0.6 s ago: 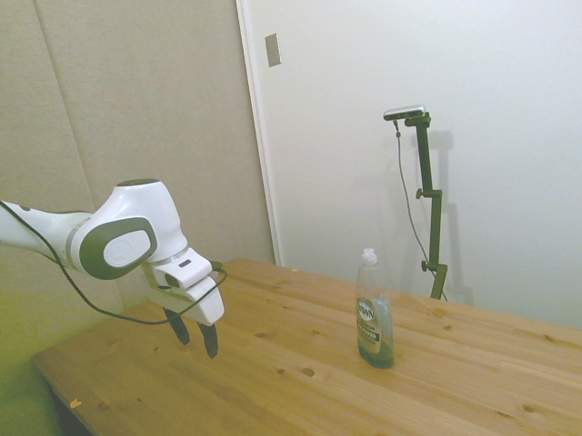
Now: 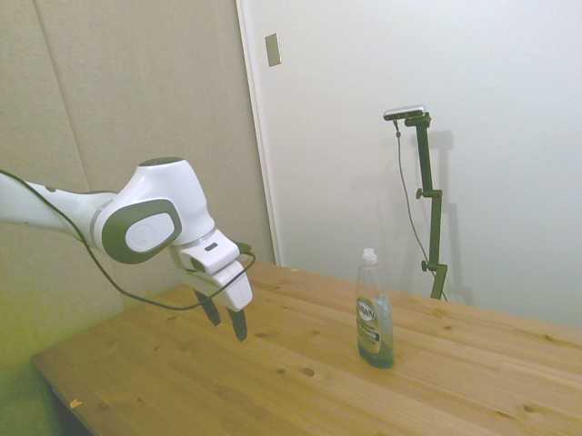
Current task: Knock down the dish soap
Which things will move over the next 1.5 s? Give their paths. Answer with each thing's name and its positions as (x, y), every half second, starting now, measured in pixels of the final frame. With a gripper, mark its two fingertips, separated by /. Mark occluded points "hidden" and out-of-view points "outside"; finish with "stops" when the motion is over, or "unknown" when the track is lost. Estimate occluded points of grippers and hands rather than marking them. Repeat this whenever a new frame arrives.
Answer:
gripper: (239, 335)/(216, 320) (288, 318)/(273, 306) (327, 309)/(322, 306) (365, 298)/(365, 298)

